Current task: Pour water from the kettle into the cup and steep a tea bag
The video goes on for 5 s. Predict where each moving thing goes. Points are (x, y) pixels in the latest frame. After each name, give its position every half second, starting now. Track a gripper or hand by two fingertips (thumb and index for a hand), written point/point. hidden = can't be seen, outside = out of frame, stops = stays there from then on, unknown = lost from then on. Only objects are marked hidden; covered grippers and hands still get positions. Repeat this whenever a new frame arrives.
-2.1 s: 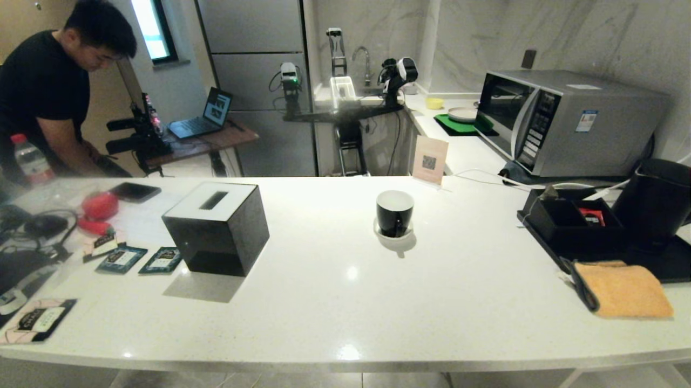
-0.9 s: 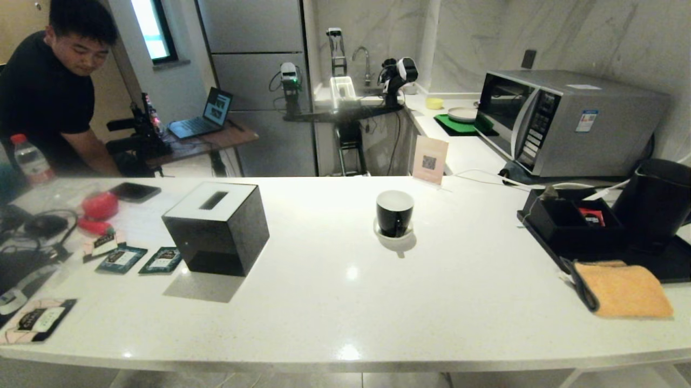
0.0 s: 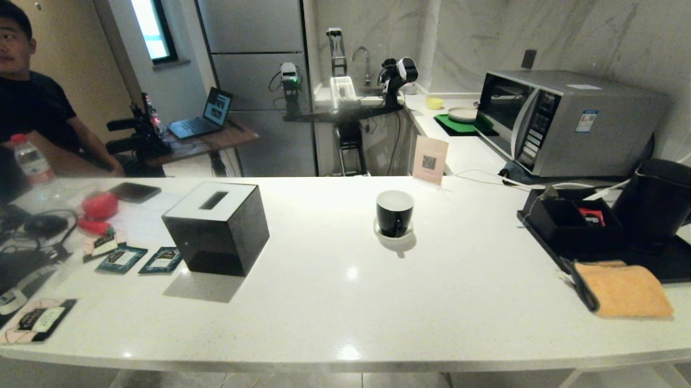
black electric kettle: (658, 202) (645, 202) (613, 201) (583, 201) (557, 202) (553, 201) stops
wooden rolling table with laptop: (197, 136) (189, 135) (176, 134) (165, 133) (157, 133) (155, 133) (154, 133) (154, 133) (154, 133) (157, 132) (166, 130)
hand on the left: (118, 167)/(123, 175) (112, 167)/(118, 175) (97, 165)/(102, 173) (86, 164)/(91, 172) (79, 163)/(83, 170) (82, 163)/(88, 170) (80, 163)/(86, 170) (81, 162)/(88, 170) (84, 153)/(91, 159) (80, 129)/(90, 131) (88, 123)/(97, 126)

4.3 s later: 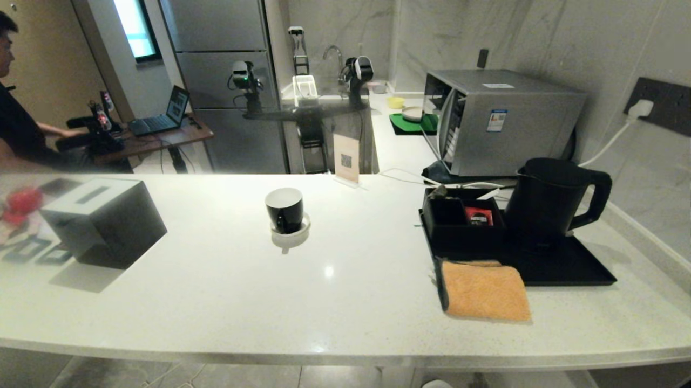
wooden rolling table with laptop: (154, 133) (163, 131) (172, 129) (181, 126) stops
hand on the left: (78, 130)/(87, 133) (85, 125)/(95, 127) (93, 120)/(102, 122) (100, 116)/(109, 119) (109, 115)/(118, 117) (112, 114)/(121, 116) (99, 153)/(104, 158) (108, 165)/(110, 172) (118, 164)/(122, 171) (109, 163)/(119, 169) (108, 163)/(118, 169)
robot's right gripper: outside outside (677, 254)/(679, 255) (656, 244)/(658, 244) (639, 233)/(649, 235) (612, 216)/(652, 224) (596, 204)/(645, 213) (590, 201)/(641, 211) (588, 198)/(641, 208) (592, 196)/(646, 207) (593, 198)/(648, 209)

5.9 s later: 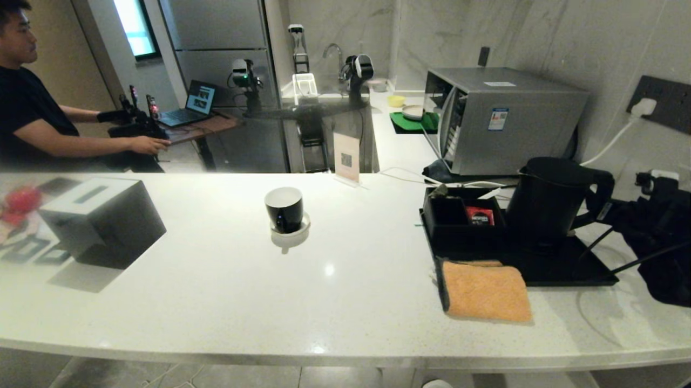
black electric kettle: (552, 200) (552, 200) (552, 200) (552, 199) (553, 196) (554, 195) (554, 192) (555, 191) (562, 194) (572, 198) (580, 201)
hand on the left: (106, 113)/(114, 116) (105, 114)/(113, 117) (104, 115)/(111, 117) (103, 115)/(111, 117) (103, 115)/(111, 117) (104, 112)/(113, 115) (114, 102)/(122, 100) (121, 95)/(129, 92) stops
hand on the right: (159, 139)/(170, 143) outside outside outside outside (149, 138)/(158, 143) (153, 115)/(161, 116) (154, 105)/(163, 103) (153, 105)/(162, 103) (154, 105)/(162, 104) (159, 114)/(169, 116)
robot's right gripper: (586, 192)/(638, 203) (583, 187)/(633, 197) (580, 184)/(630, 194) (580, 182)/(629, 191) (590, 184)/(614, 188) (591, 184)/(603, 186) (592, 180)/(605, 182) (599, 176)/(611, 178) (607, 178)/(621, 180) (619, 181)/(634, 183) (634, 180)/(650, 183)

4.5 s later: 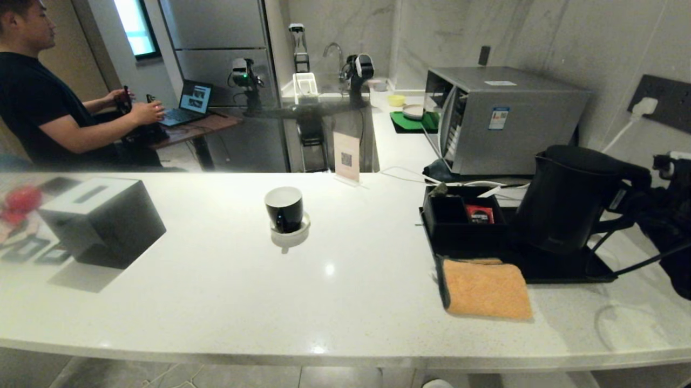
black electric kettle: (571, 198) (579, 201) (585, 203) (574, 204) (563, 206) (554, 207) (556, 205) (558, 204) (559, 207) (560, 211) (561, 213)
hand on the right: (153, 105)/(162, 103) (159, 113)/(168, 115) (163, 122)/(174, 126) (162, 128)/(173, 133) (161, 135)/(171, 139) (161, 140)/(171, 144) (161, 139)/(171, 144) (161, 139)/(171, 144) (161, 139)/(172, 144) (163, 139)/(173, 144) (172, 139)/(182, 144)
robot's right gripper: (618, 180)/(633, 183) (633, 180)/(649, 183) (631, 180)/(647, 183) (610, 171)/(626, 173) (594, 171)/(610, 172) (598, 172)/(613, 173) (601, 169)/(617, 171) (602, 169)/(618, 171) (603, 174)/(619, 175) stops

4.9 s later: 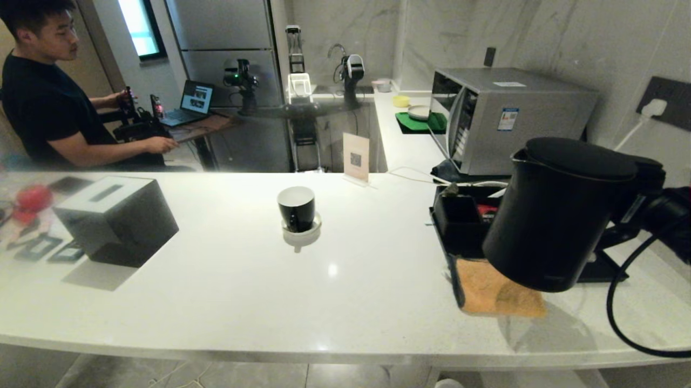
black electric kettle: (561, 212) (561, 214) (561, 215) (561, 217) (561, 216) (561, 215) (556, 211) (542, 196) (527, 182) (524, 175) (522, 171)
wooden rolling table with laptop: (187, 125) (201, 125) (215, 126) (228, 126) (235, 125) stops
hand on the left: (120, 96)/(128, 93) (136, 97)/(144, 93) (151, 97)/(160, 94) (166, 98)/(174, 94) (173, 96)/(181, 93) stops
hand on the right: (167, 139)/(177, 143) (186, 139)/(196, 144) (205, 140)/(215, 145) (222, 140)/(232, 145) (230, 139)/(241, 144) stops
robot's right gripper: (603, 176)/(619, 177) (603, 178)/(619, 180) (602, 179)/(619, 180) (604, 180)/(620, 182) (605, 179)/(622, 180) (604, 178)/(620, 179) (601, 172)/(618, 172) (588, 157)/(604, 158) (569, 148)/(584, 149) (564, 143)/(578, 143) (560, 141)/(574, 140)

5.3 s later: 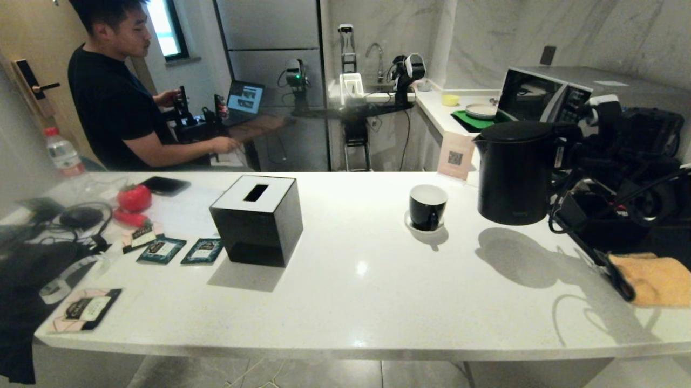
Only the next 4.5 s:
black electric kettle: (520, 171) (513, 172) (503, 172) (492, 171) stops
hand on the right: (230, 139)/(241, 144) (231, 139)/(242, 144) (231, 139)/(242, 144) (231, 138)/(242, 143) (231, 138)/(242, 143) (231, 138)/(242, 143) (231, 138)/(242, 143) (231, 138)/(241, 143) (230, 138)/(240, 143) (224, 119)/(233, 119)
robot's right gripper: (556, 138)/(570, 137) (547, 135)/(560, 132) (537, 134)/(550, 130) (521, 130)/(534, 124) (519, 128)/(531, 122) stops

